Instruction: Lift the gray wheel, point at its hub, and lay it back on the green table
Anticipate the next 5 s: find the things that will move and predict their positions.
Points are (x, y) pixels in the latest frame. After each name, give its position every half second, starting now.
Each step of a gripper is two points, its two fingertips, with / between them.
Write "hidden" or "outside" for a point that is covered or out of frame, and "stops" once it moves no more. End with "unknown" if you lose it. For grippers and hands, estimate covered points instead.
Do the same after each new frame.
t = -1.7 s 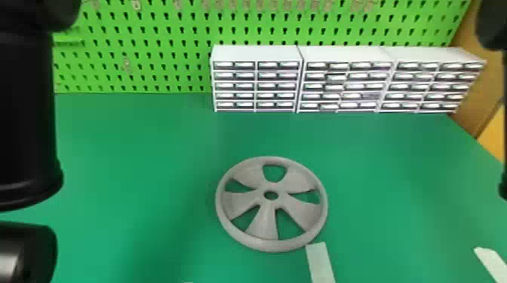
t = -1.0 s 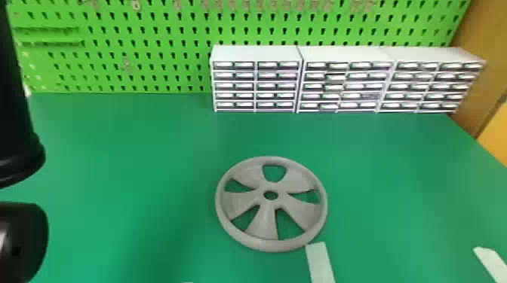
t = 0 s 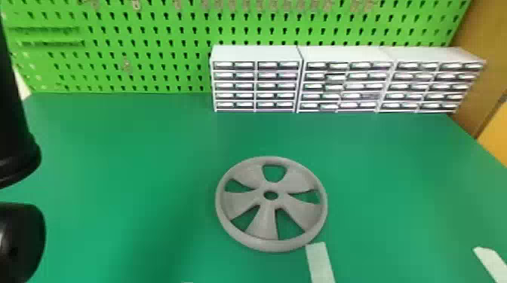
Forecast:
robot's left gripper: outside outside outside outside outside outside (79, 21)/(142, 26) (98, 71)/(153, 73) (112, 96)/(164, 97) (116, 119)/(168, 119) (111, 124)/(162, 125)
robot's right gripper: outside outside outside outside outside outside (377, 35)/(432, 28) (399, 77)/(453, 76) (404, 112)/(457, 114) (398, 133)/(450, 135) (386, 131)/(436, 131)

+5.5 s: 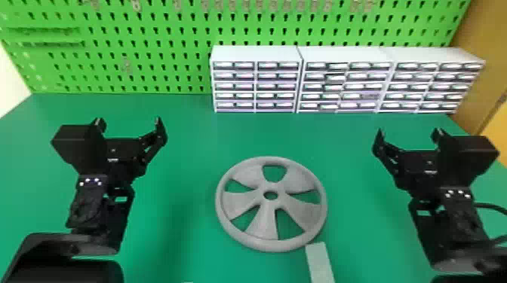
robot's right gripper: (384, 127)/(435, 127) (384, 122)/(436, 121) (381, 123)/(433, 122) (381, 125)/(433, 123) (379, 123)/(431, 120) (380, 120)/(431, 118) stops

